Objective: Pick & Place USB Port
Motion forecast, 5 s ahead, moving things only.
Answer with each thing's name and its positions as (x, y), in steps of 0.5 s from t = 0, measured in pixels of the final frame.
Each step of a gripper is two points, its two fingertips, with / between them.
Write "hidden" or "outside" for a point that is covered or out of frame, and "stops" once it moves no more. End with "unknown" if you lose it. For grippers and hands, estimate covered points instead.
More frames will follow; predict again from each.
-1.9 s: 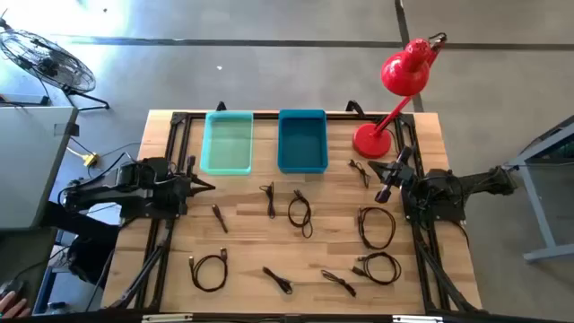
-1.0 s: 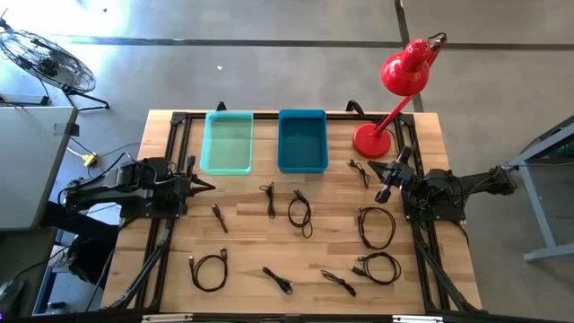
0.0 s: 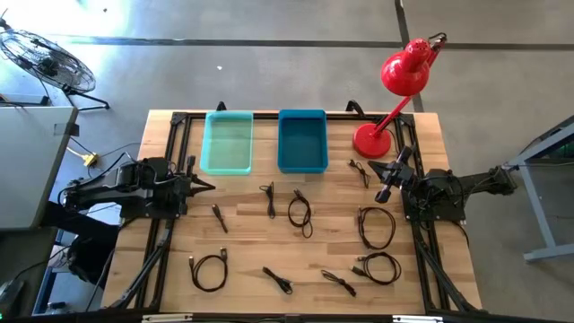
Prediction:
robot's left gripper: (215, 189)/(215, 189) (215, 189)/(215, 189) (215, 189)/(215, 189) (215, 189)/(215, 189) (215, 179)/(215, 179) (218, 173)/(218, 173) (217, 167)/(217, 167) (215, 165)/(215, 165) (201, 152)/(201, 153) (230, 146)/(228, 156) (254, 161)/(250, 173)
robot's right gripper: (368, 162)/(368, 162) (368, 162)/(368, 162) (368, 162)/(368, 162) (369, 162)/(369, 162) (369, 162)/(369, 162) (369, 162)/(369, 162) (368, 159)/(368, 159) (359, 166)/(359, 166) (363, 174)/(365, 167) (371, 188)/(375, 177) (385, 210)/(389, 200)

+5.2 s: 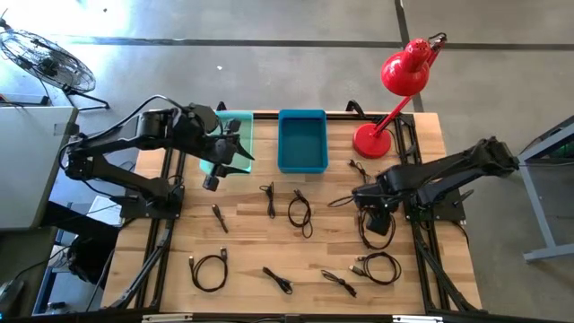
coiled black USB cable: (377, 228) (377, 228) (378, 227) (378, 226) (377, 224) (375, 217) (361, 206) (339, 194) (317, 183) stops
robot's left gripper: (254, 161)/(250, 173) (254, 161)/(250, 173) (254, 161)/(250, 173) (254, 161)/(249, 173) (252, 162)/(248, 174) (252, 162)/(248, 174) (259, 161)/(254, 173) (292, 155)/(287, 167) (305, 150)/(301, 160) (298, 158)/(293, 168) (307, 163)/(302, 171)
robot's right gripper: (381, 219)/(385, 210) (383, 226)/(388, 217) (376, 228)/(381, 220) (363, 227)/(368, 219) (359, 229)/(364, 221) (363, 223)/(364, 222) (342, 212)/(342, 211) (324, 194)/(324, 194) (315, 205)/(315, 205) (313, 207)/(313, 207) (312, 201)/(312, 201)

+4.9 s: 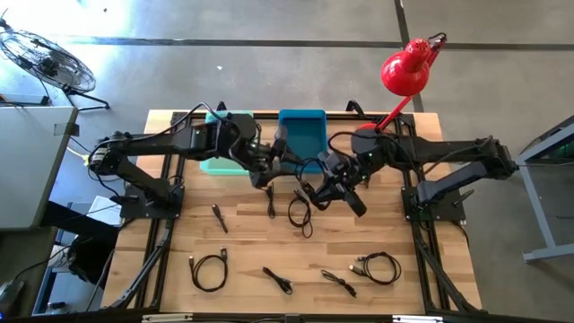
coiled black USB cable: (314, 182) (311, 182) (309, 181) (287, 173) (251, 160) (216, 146) (219, 148) (221, 149) stops
robot's left gripper: (306, 165)/(300, 173) (311, 165)/(306, 174) (311, 165)/(311, 165) (292, 154)/(292, 154) (235, 137)/(234, 137) (211, 129)/(211, 129) (214, 137)/(214, 137) (218, 135)/(218, 135) (217, 130)/(217, 130) (217, 129)/(217, 136) (207, 138)/(207, 148)
robot's right gripper: (312, 201)/(312, 201) (312, 202)/(312, 202) (312, 201)/(311, 199) (314, 204)/(309, 194) (317, 199)/(309, 187) (314, 197)/(308, 184) (317, 209)/(310, 195) stops

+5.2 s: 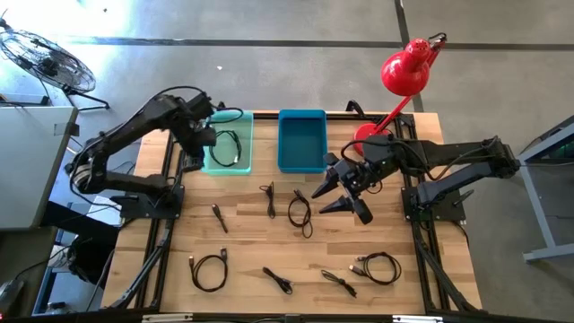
short black USB cable: (219, 218) (219, 218) (219, 218) (219, 218) (219, 218) (219, 218) (219, 218) (219, 218) hidden hidden (265, 171)
robot's left gripper: (204, 158)/(204, 167) (204, 170)/(199, 181) (211, 169)/(206, 181) (215, 192)/(206, 201) (221, 203)/(212, 212) (219, 211)/(212, 221) (220, 212)/(212, 221) (225, 212)/(217, 220) (226, 216)/(219, 223) (222, 218)/(222, 218) (257, 182)/(257, 183)
robot's right gripper: (319, 211)/(313, 198) (317, 204)/(311, 190) (318, 204)/(312, 191) (318, 206)/(312, 193) (320, 213)/(314, 199) (329, 231)/(320, 218) (331, 235)/(322, 222) (332, 236)/(323, 222) (333, 236)/(324, 223) (338, 238)/(328, 226) (343, 219)/(336, 205)

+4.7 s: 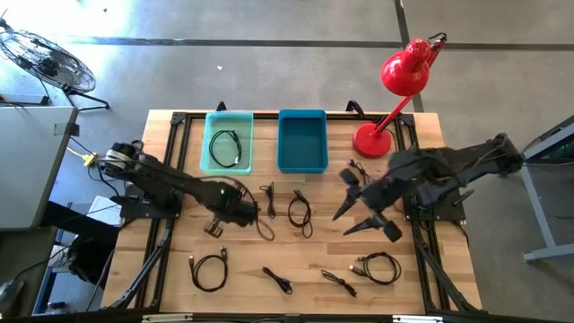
short black USB cable: hidden (271, 169) (298, 158) (311, 157) (315, 160) (319, 164) (320, 161) (329, 150) (324, 142) (303, 144) (307, 156)
robot's left gripper: (231, 211)/(230, 212) (273, 158)/(272, 159) (306, 156)/(306, 157) (313, 157)/(312, 158) (318, 164)/(318, 165) (320, 164)/(320, 165) (322, 159)/(319, 168) (289, 139)/(287, 155) (240, 117)/(242, 133) (240, 126)/(241, 142) (244, 128)/(244, 143)
robot's right gripper: (343, 233)/(334, 220) (333, 202)/(330, 187) (328, 172)/(329, 155) (314, 170)/(315, 154) (310, 169)/(311, 154) (310, 166)/(311, 159) (310, 163)/(311, 162) (336, 139)/(336, 139) (304, 140)/(304, 140) (299, 136)/(299, 136) (302, 146)/(302, 146)

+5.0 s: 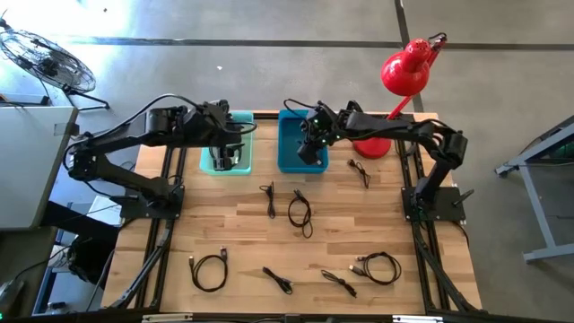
short black USB cable: (307, 156) (291, 158) stops
bundled thin black cable: (360, 173) (360, 173) (360, 173) (360, 173) (360, 173) (360, 173) (357, 180) (341, 172) (317, 158) (304, 154) (300, 157)
robot's right gripper: (302, 146)/(302, 146) (299, 147)/(304, 140) (348, 151)/(354, 142) (363, 169)/(372, 162) (363, 176)/(371, 169) (362, 182)/(370, 176) (366, 183)/(366, 183) (351, 175)/(351, 175) (327, 154)/(327, 154) (313, 159)/(313, 159) (312, 154)/(312, 154)

